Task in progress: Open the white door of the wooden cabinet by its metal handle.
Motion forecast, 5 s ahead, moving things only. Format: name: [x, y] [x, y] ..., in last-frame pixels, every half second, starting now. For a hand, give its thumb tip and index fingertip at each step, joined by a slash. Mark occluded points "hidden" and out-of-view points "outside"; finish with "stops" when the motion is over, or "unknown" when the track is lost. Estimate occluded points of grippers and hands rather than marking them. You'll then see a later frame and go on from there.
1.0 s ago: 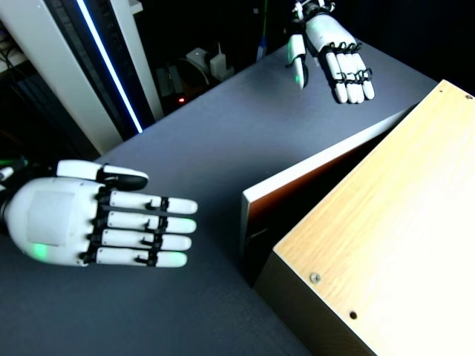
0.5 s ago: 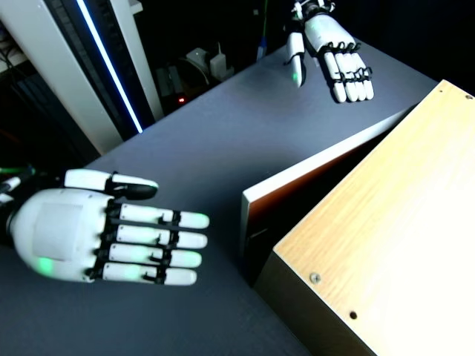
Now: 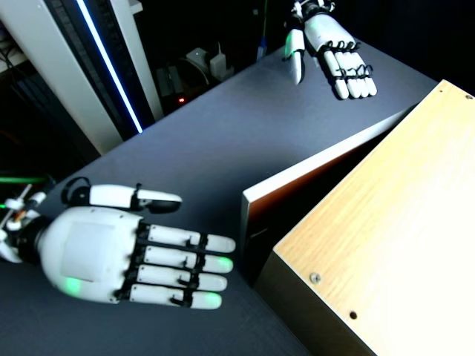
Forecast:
white cabinet door with brown inner face: [318, 192] [318, 192] [313, 184] [307, 168] [306, 153] [307, 142] [311, 131] [318, 121] [324, 115] [327, 113] [328, 112]
left robot hand: [180, 201]/[234, 245] [197, 200]/[252, 246] [200, 185]/[257, 222] [194, 154]/[256, 177] [188, 128]/[249, 140] [187, 115]/[245, 120] [194, 99]/[252, 97] [208, 83]/[260, 75] [220, 68]/[267, 55] [225, 60]/[271, 46] [224, 61]/[270, 46]
right robot hand: [298, 82]/[344, 97] [298, 83]/[344, 98] [297, 83]/[343, 99] [297, 82]/[344, 97] [298, 82]/[344, 97] [299, 82]/[344, 97] [300, 82]/[346, 97] [306, 83]/[351, 97] [308, 84]/[352, 97] [308, 84]/[353, 97] [311, 81]/[359, 94]

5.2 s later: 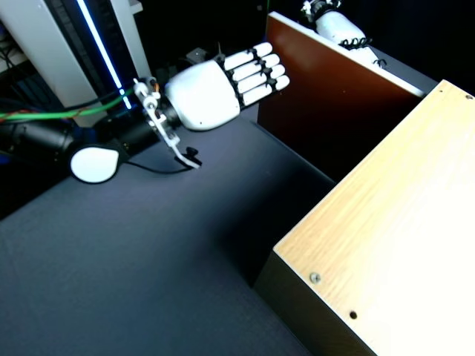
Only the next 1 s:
left robot hand: [223, 62]/[270, 47] [194, 107]/[249, 111] [176, 133]/[236, 148]
right robot hand: [313, 79]/[364, 91] [312, 63]/[361, 75] [312, 53]/[359, 65]

